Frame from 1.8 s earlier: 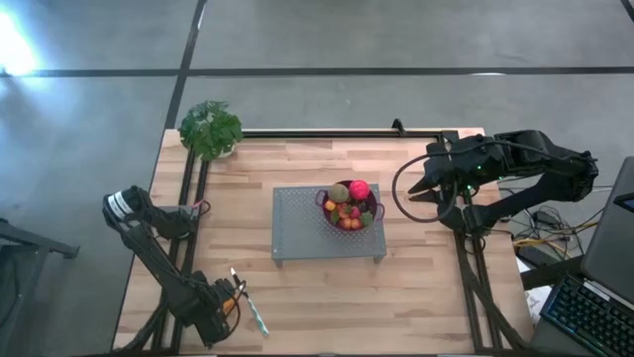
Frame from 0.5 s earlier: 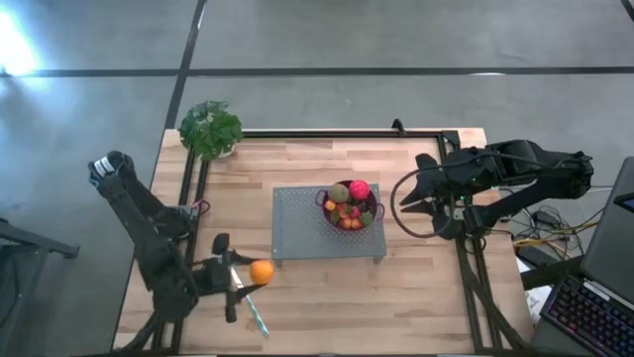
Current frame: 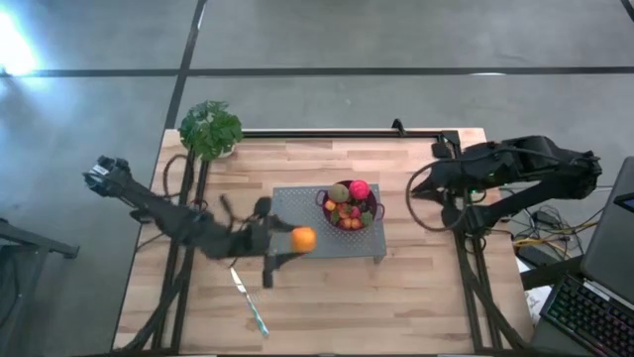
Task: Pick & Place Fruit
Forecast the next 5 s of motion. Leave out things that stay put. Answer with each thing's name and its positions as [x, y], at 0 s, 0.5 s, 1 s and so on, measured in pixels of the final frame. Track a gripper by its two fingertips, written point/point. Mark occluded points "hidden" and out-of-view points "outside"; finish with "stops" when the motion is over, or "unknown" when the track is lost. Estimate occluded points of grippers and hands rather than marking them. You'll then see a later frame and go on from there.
orange papaya: [303, 240] [338, 214] [351, 205] [351, 210] [350, 214] [348, 216] [346, 215] [344, 218] stops
robot's left gripper: [304, 228]/[306, 248] [336, 195]/[339, 213] [342, 197]/[346, 214] [340, 200]/[344, 216] [341, 202]/[345, 218] [341, 200]/[346, 222] [344, 196]/[348, 218] [342, 200]/[346, 223] [340, 203]/[343, 225] [333, 201]/[337, 224] [293, 256]/[295, 281]
robot's right gripper: [411, 198]/[410, 196] [426, 167]/[427, 161] [427, 167]/[429, 156] [427, 168]/[429, 156] [427, 168]/[429, 156] [427, 166]/[428, 158] [427, 166]/[428, 160] [426, 167]/[426, 163] [424, 171]/[425, 163] stops

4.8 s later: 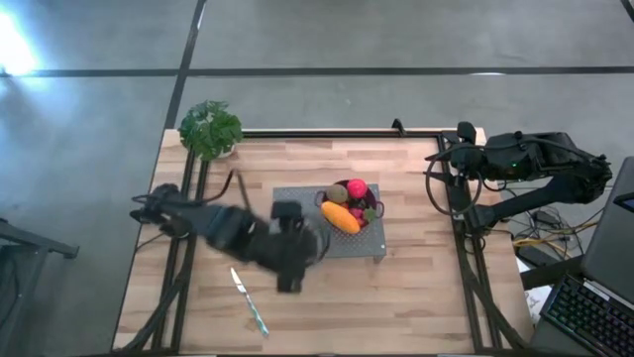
robot's left gripper: [313, 231]/[314, 256] [272, 280]/[276, 305] [262, 287]/[266, 311] [255, 290]/[260, 314] [249, 288]/[256, 310] [246, 293]/[253, 314] [242, 293]/[246, 315] [254, 303]/[252, 325] [260, 307]/[257, 329] [262, 309]/[258, 329] [262, 315]/[259, 325]
robot's right gripper: [424, 173]/[425, 161] [426, 173]/[427, 163] [413, 193]/[413, 193] [412, 205]/[412, 205] [418, 181]/[418, 181] [409, 192]/[409, 192] [405, 197]/[405, 197] stops

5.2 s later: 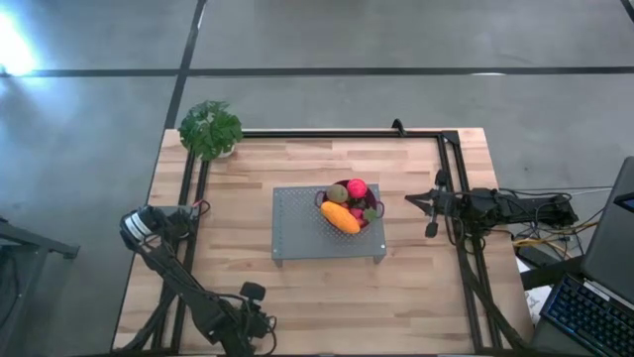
knife with teal handle: [249, 306] [249, 308] [254, 306] hidden hidden hidden [297, 221] stops
robot's left gripper: [262, 315]/[261, 321] [264, 317]/[263, 320] [271, 311]/[270, 314] [299, 288]/[298, 290] [304, 262]/[302, 263] [303, 242]/[301, 244] [301, 234]/[299, 235] stops

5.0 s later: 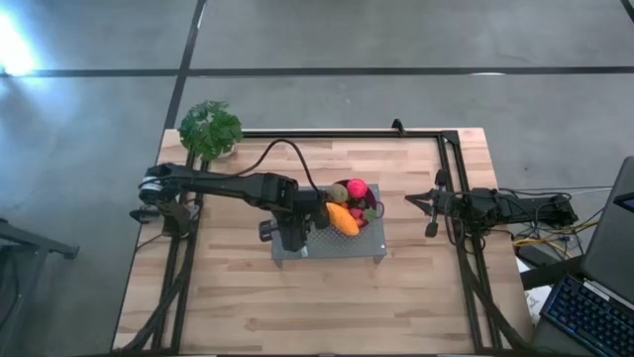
robot's left gripper: [304, 235]/[301, 236] [304, 235]/[297, 237] [309, 235]/[300, 238] [318, 206]/[316, 214] [275, 189]/[275, 197] [262, 204]/[261, 212] [260, 208]/[260, 215] [264, 204]/[264, 210] [256, 211]/[255, 217] [251, 215]/[251, 221] [251, 214]/[250, 221]

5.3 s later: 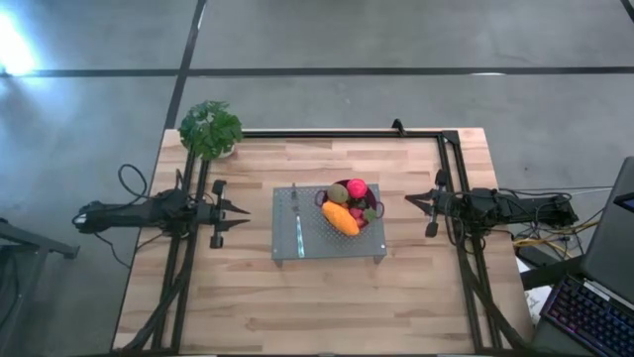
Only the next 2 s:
robot's right gripper: [405, 197]/[405, 197] [405, 197]/[405, 197] [399, 209]/[399, 209] stops

